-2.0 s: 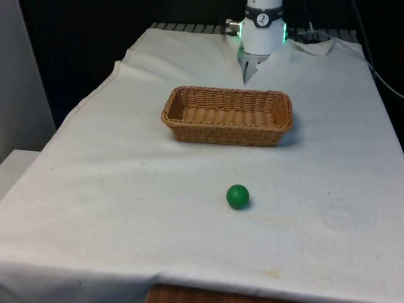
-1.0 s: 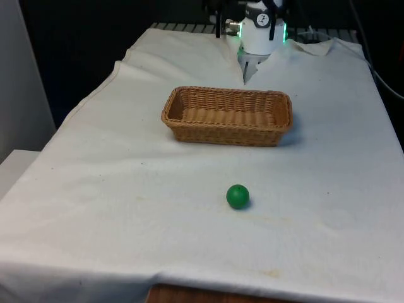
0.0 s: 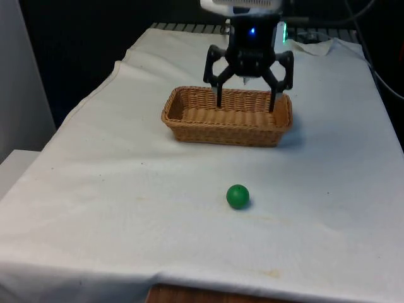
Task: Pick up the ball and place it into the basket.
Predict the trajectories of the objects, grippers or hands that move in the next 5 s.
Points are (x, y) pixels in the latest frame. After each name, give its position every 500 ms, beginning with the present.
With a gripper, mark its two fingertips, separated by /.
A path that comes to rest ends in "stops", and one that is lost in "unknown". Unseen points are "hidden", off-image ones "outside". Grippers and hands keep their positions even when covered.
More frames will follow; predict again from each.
green ball: (238, 196) (238, 196) (238, 196) (238, 196) (239, 196) (242, 191) (246, 183) (246, 156) (242, 136) (236, 120) (231, 107)
black two-finger gripper: (219, 107)/(271, 112) (215, 134)/(267, 138) (219, 165)/(271, 169) (220, 188)/(271, 191) (223, 200)/(268, 203) (228, 198)/(263, 200) (232, 191)/(259, 193) (232, 165)/(260, 166) (228, 144)/(256, 145) (222, 128)/(249, 129) (217, 115)/(244, 116)

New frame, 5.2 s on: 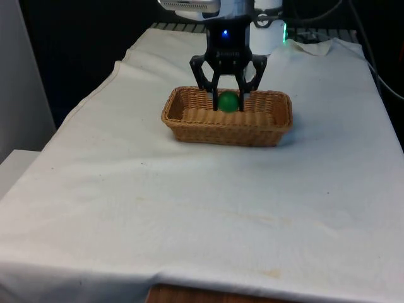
green ball: (229, 102) (227, 97) (225, 93) (223, 96) (224, 107) (225, 116) stops
black two-finger gripper: (215, 110)/(242, 110) (214, 105)/(239, 106) (213, 101)/(237, 102) (212, 102)/(235, 104) (213, 113)/(234, 115) (214, 122)/(235, 124) (206, 116)/(244, 121) (208, 110)/(246, 115) (214, 94)/(255, 96) (227, 76)/(269, 77) (239, 57)/(283, 57)

